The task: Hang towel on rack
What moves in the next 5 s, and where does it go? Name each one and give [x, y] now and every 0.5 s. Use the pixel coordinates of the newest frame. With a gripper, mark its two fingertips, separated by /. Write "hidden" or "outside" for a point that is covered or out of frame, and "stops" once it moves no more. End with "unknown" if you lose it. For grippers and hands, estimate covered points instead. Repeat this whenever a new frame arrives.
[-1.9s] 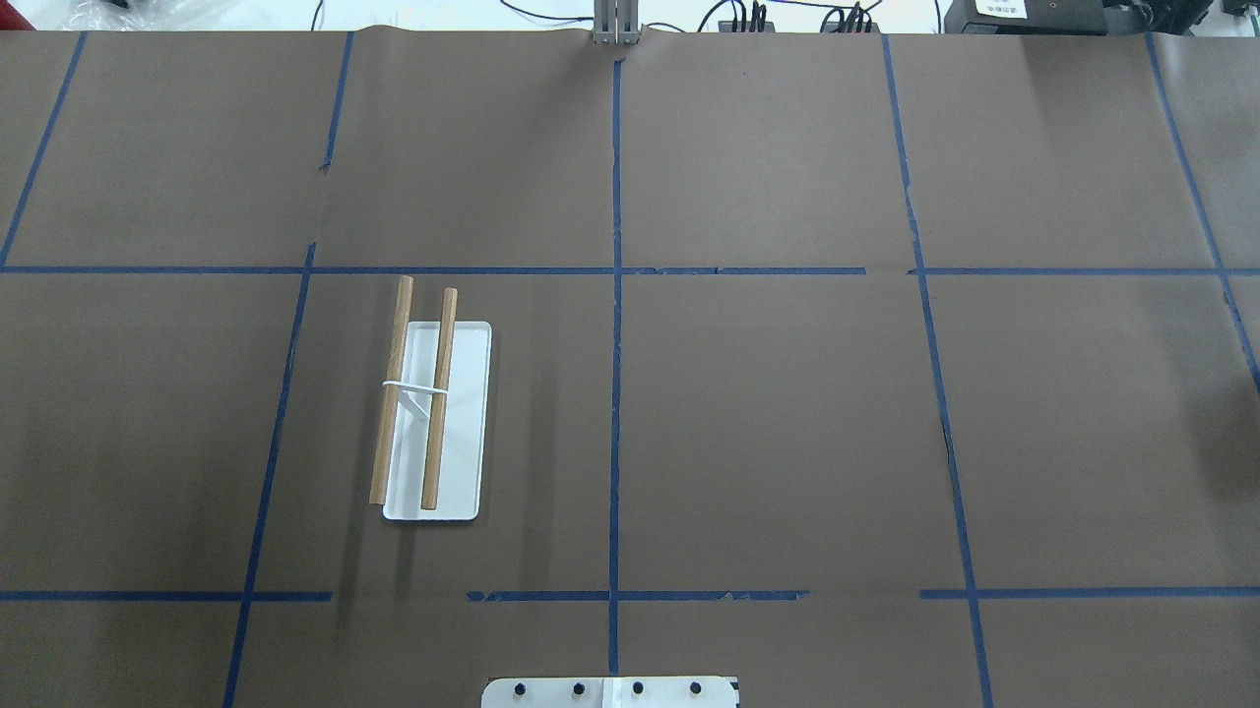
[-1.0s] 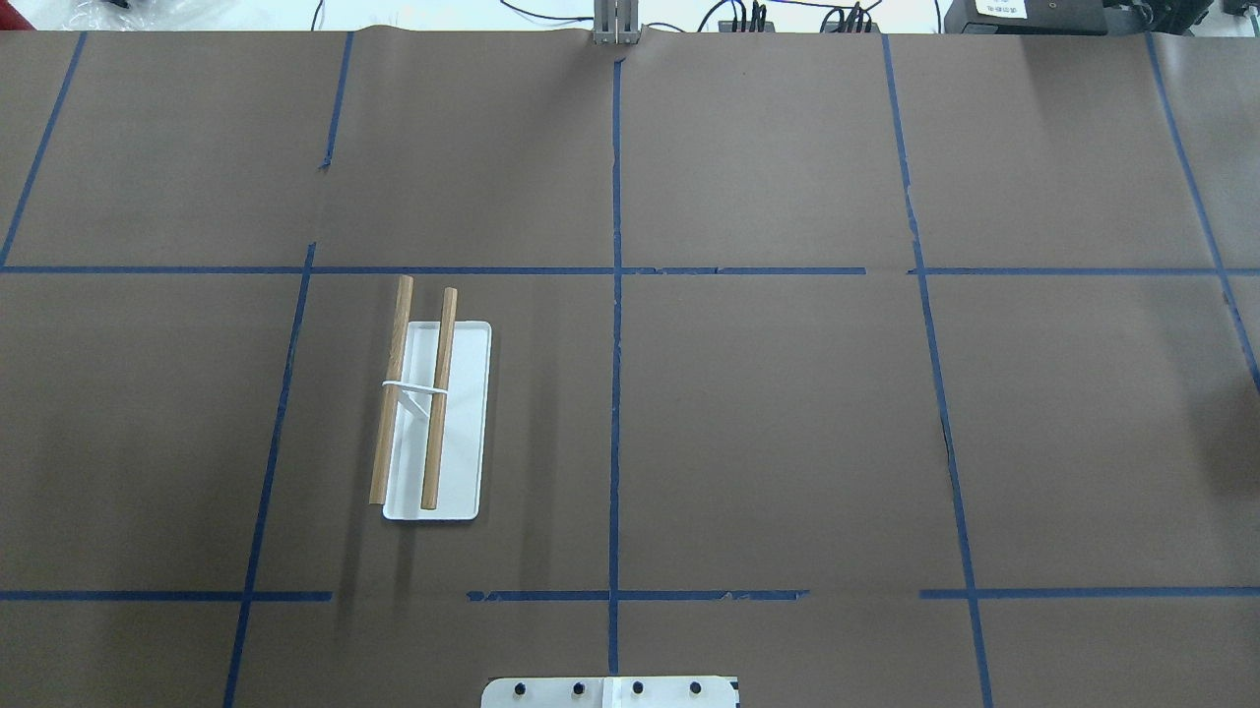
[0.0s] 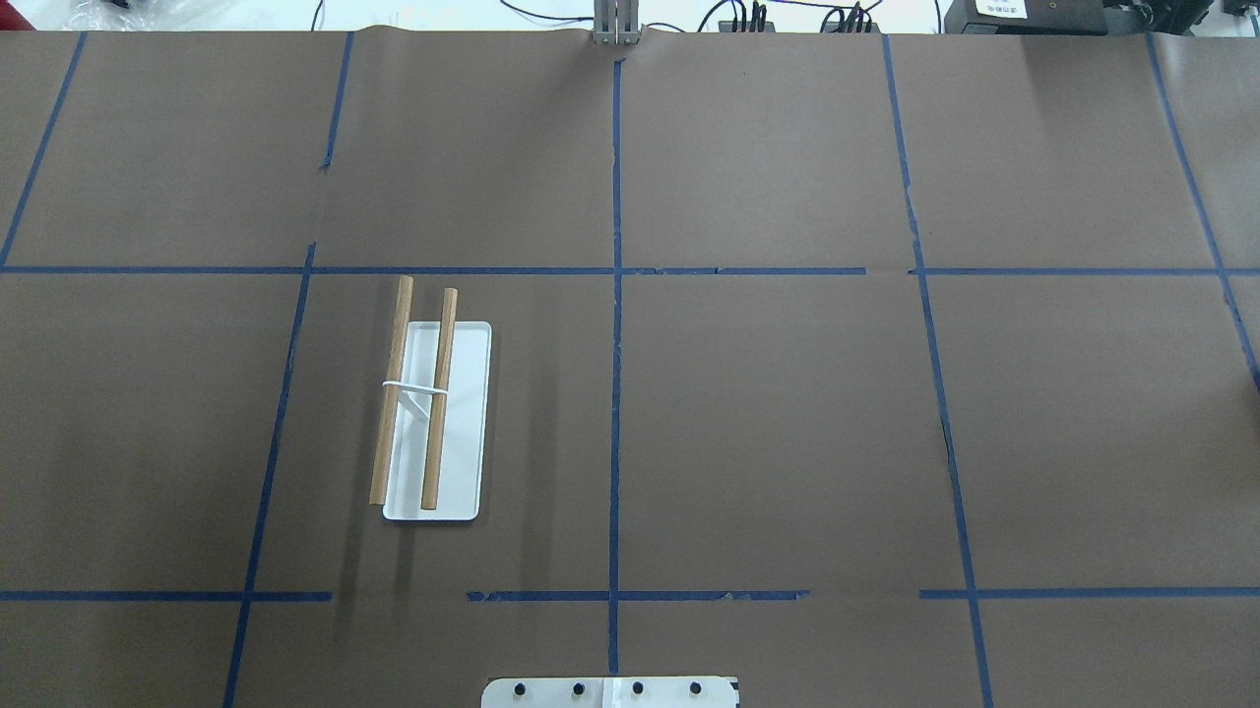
purple towel: hidden hidden hidden hidden [1240, 287] [1167, 183] [958, 134] [758, 157] [636, 228] [582, 269] [567, 278]
robot's left gripper: outside outside outside outside outside outside outside [22, 38]/[79, 6] [269, 85]/[325, 47] [318, 95]/[365, 61] [383, 112]/[421, 65]
robot's right gripper: outside outside outside outside outside [1240, 144]/[1244, 142] [989, 107]/[994, 106] [781, 134]/[787, 132] [655, 214]/[661, 211] [598, 261]/[604, 258] [577, 282]/[583, 278]

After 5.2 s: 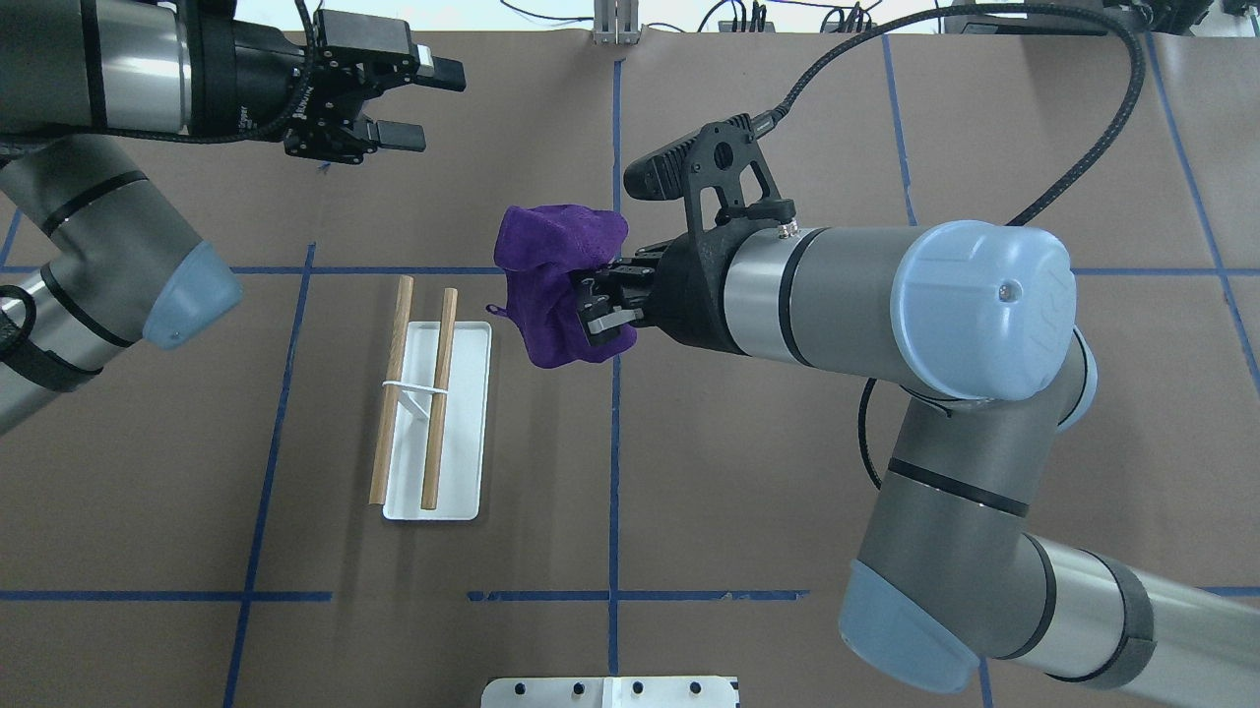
purple towel: [561, 281] [559, 283] [557, 283] [555, 281] [555, 281] [554, 280] [516, 294] [537, 307] [521, 303] [518, 299] [446, 311]
robot's left gripper: [423, 133]/[458, 78] [467, 184]/[505, 132] [502, 219]/[540, 173] [525, 223]/[557, 187] [539, 218]/[556, 198] [547, 208]/[548, 208] [546, 208]/[547, 208] [544, 207]/[544, 206] [515, 216]/[516, 214] [517, 181]/[518, 180] [404, 207]/[405, 206]
robot's right gripper: [575, 282]/[581, 279] [573, 283]/[579, 279] [571, 283]/[577, 279] [569, 281]/[575, 277] [569, 282]/[575, 278] [563, 286]/[581, 276] [543, 306]/[614, 263] [554, 304]/[635, 255] [689, 238]/[771, 198] [909, 201]/[989, 171] [1052, 229]/[1133, 187]

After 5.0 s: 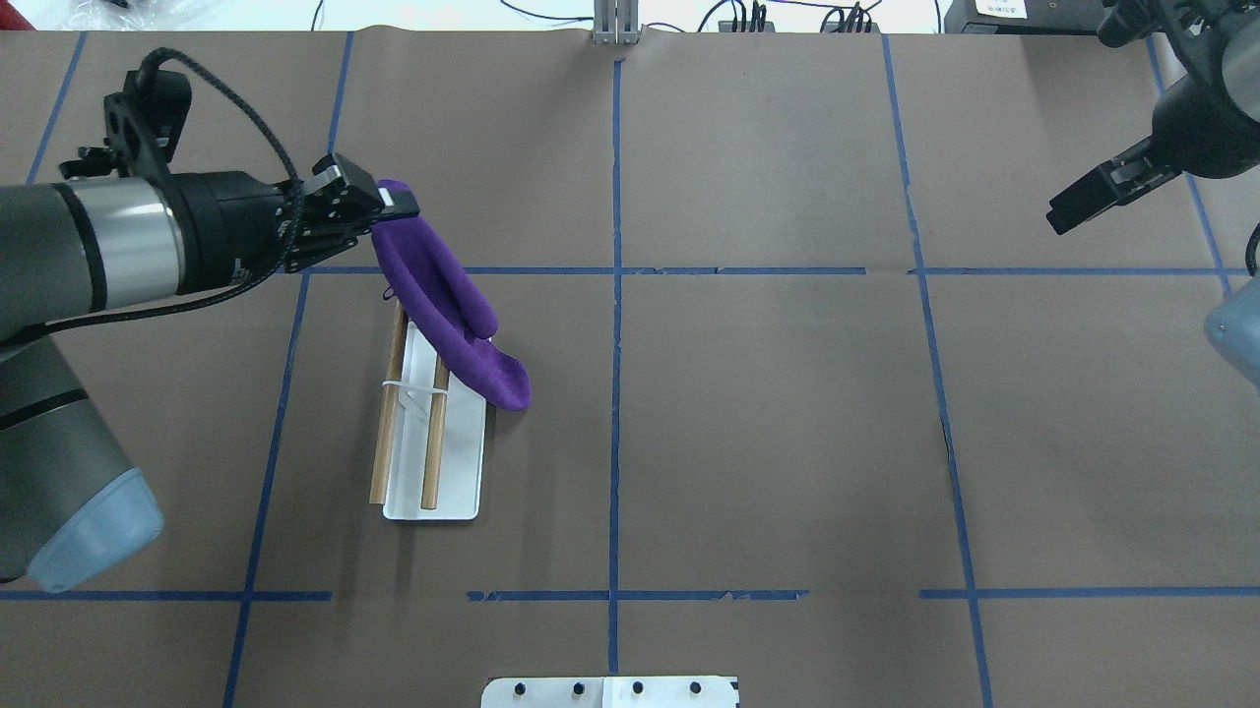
purple towel: [447, 309] [431, 337] [415, 364] [405, 367] [401, 370] [400, 373] [427, 372] [439, 372] stops
robot's left gripper: [412, 203]/[413, 202] [329, 279]/[330, 278] [314, 336]/[315, 335] [276, 350]/[277, 349] [265, 358]/[266, 357] [267, 370]/[268, 369] [252, 374]/[271, 369] [199, 388]/[264, 380] [118, 345]/[196, 350] [25, 238]/[118, 261] outside/[16, 231]
robot's right gripper: [1046, 227]/[1128, 186] [1078, 238]/[1160, 196] [1079, 238]/[1161, 197] [1088, 237]/[1171, 197] [1186, 232]/outside outside outside outside outside outside outside

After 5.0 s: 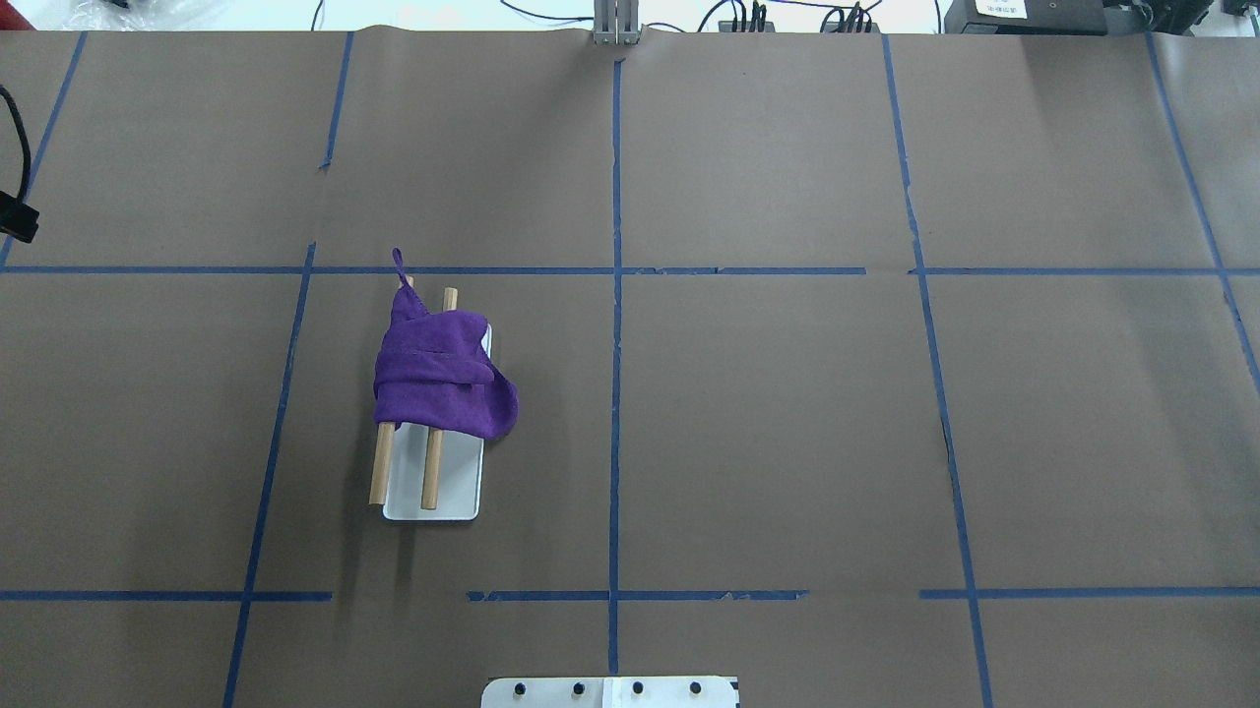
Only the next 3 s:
robot's left gripper: outside/[25, 233] outside outside stops

